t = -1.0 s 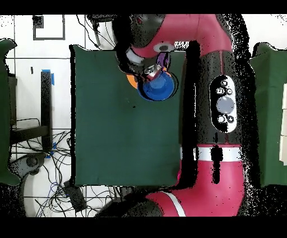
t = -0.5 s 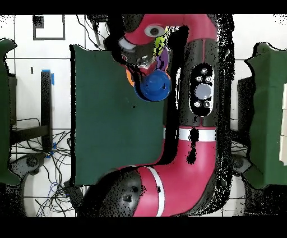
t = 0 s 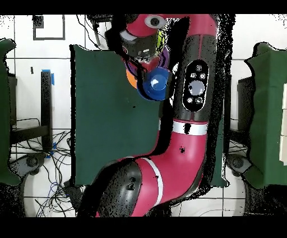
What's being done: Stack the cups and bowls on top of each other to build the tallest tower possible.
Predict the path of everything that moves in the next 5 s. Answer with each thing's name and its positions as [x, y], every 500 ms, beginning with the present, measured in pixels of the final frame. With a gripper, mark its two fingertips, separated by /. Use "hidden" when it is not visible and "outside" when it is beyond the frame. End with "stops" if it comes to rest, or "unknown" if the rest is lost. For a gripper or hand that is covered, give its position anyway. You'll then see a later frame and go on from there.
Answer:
blue bowl: [155, 84] [153, 77] [148, 71] [141, 66] [135, 59] [132, 53] [130, 49] [132, 46] [136, 44] [139, 43] [138, 43]
gripper: [144, 78]/[144, 78] [142, 70]/[142, 70] [136, 64]/[136, 64] [128, 59]/[128, 59] [123, 52]/[123, 52] [121, 48]/[121, 48] [119, 45]/[119, 45] [122, 43]/[122, 43] [124, 41]/[124, 41] [124, 42]/[124, 42] [122, 42]/[122, 42]

